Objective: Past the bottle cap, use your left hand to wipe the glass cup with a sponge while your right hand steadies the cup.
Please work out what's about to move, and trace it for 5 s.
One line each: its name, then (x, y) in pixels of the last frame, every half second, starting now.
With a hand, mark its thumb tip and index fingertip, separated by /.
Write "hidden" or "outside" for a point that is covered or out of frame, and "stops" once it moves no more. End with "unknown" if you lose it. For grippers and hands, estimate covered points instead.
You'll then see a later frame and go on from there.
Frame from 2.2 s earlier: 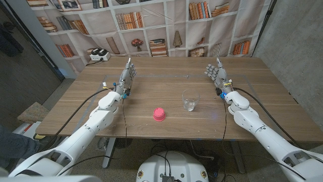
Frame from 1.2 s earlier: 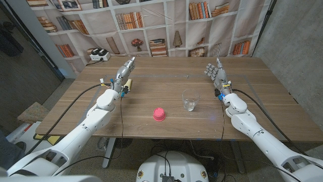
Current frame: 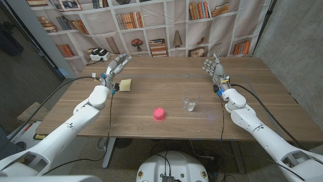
left robot hand: (131, 57)/(126, 55) (130, 59)/(124, 54) (129, 62)/(122, 55) (129, 67)/(120, 58) (128, 71)/(119, 60) (126, 73)/(119, 63) (125, 75)/(120, 65) (126, 78)/(122, 68) (127, 81)/(123, 71) (129, 83)/(125, 74) (128, 85)/(125, 77)
right robot hand: (215, 54)/(206, 60) (213, 54)/(205, 61) (213, 54)/(205, 60) (215, 52)/(207, 59) (217, 52)/(208, 59) (219, 52)/(209, 58) (220, 52)/(211, 58) (222, 52)/(213, 58) stops

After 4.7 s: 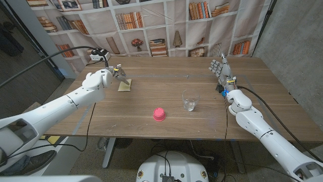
yellow sponge: (125, 85) (125, 85) (125, 85) (125, 85) (125, 86) (125, 86) (126, 83) (132, 77) (138, 70) (143, 65) (147, 61)
left robot hand: (129, 84)/(125, 76) (127, 85)/(125, 78) (125, 85)/(125, 79) (126, 87)/(125, 80) (126, 87)/(126, 82) (126, 87)/(127, 82) (127, 84)/(127, 79) (132, 77)/(132, 73) (138, 71)/(138, 66) (143, 65)/(142, 61) (148, 62)/(145, 58)
right robot hand: (222, 53)/(213, 61) (222, 54)/(213, 61) (222, 54)/(213, 62) (222, 54)/(213, 62) (222, 54)/(213, 61) (222, 54)/(213, 61) (222, 54)/(213, 62) (224, 56)/(215, 63) (226, 57)/(217, 64) (230, 59)/(219, 65) (233, 60)/(221, 66)

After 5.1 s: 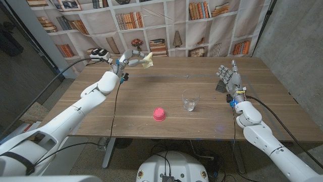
yellow sponge: (147, 61) (152, 61) (157, 62) (161, 64) (166, 64) (171, 65) (174, 67) (177, 71) (178, 71) (178, 72) (177, 74)
left robot hand: (148, 62)/(146, 57) (153, 62)/(150, 58) (158, 63)/(155, 59) (162, 65)/(160, 60) (166, 65)/(164, 60) (171, 66)/(169, 61) (174, 68)/(173, 63) (177, 71)/(177, 66) (178, 71)/(178, 66) (178, 72)/(178, 67) (176, 74)/(177, 69)
right robot hand: (234, 60)/(222, 66) (235, 62)/(223, 67) (232, 67)/(222, 69) (227, 73)/(220, 73) (221, 80)/(217, 77) (212, 87)/(214, 82) (203, 93)/(209, 84) (197, 99)/(205, 86) (193, 104)/(203, 89) (190, 108)/(200, 93) (188, 107)/(198, 93)

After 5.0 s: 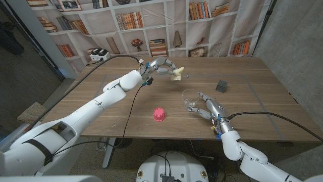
yellow sponge: (177, 74) (176, 74) (176, 74) (178, 75) (181, 77) (183, 79) (185, 82) (186, 86) (186, 87) (187, 85) (188, 85)
clear glass cup: (191, 100) (191, 100) (190, 99) (191, 98) (192, 98) (193, 97) stops
left robot hand: (176, 74)/(177, 69) (176, 74)/(177, 70) (176, 74)/(177, 69) (178, 75)/(179, 70) (180, 76)/(181, 72) (182, 78)/(184, 74) (183, 81)/(185, 77) (185, 85)/(187, 81) (185, 86)/(188, 82) (186, 84)/(188, 80) (187, 83)/(190, 80)
right robot hand: (188, 107)/(198, 93) (186, 106)/(196, 92) (187, 105)/(195, 93) (188, 104)/(196, 93) (189, 104)/(197, 93) (190, 104)/(199, 93) (191, 103)/(200, 93) stops

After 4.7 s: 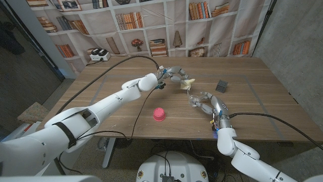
robot's left hand: (187, 83) (191, 84) (192, 87) (189, 90) (188, 91) (188, 88) (191, 87) (193, 87) (189, 89) (187, 90) (190, 86)

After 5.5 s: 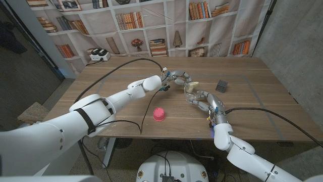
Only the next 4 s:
yellow sponge: (191, 86) (187, 86) (185, 87) (183, 87) (181, 86) (180, 85) (179, 84) stops
left robot hand: (189, 85)/(191, 82) (185, 85)/(187, 81) (183, 86)/(185, 82) (181, 87)/(183, 83) (180, 86)/(181, 82) (179, 84)/(180, 80) (178, 84)/(179, 80) stops
right robot hand: (191, 101)/(197, 92) (189, 101)/(196, 92) (190, 101)/(197, 92) (193, 101)/(199, 93) (195, 101)/(201, 94) (196, 101)/(203, 94) (197, 100)/(206, 92) (198, 98)/(209, 90) (199, 97)/(211, 89)

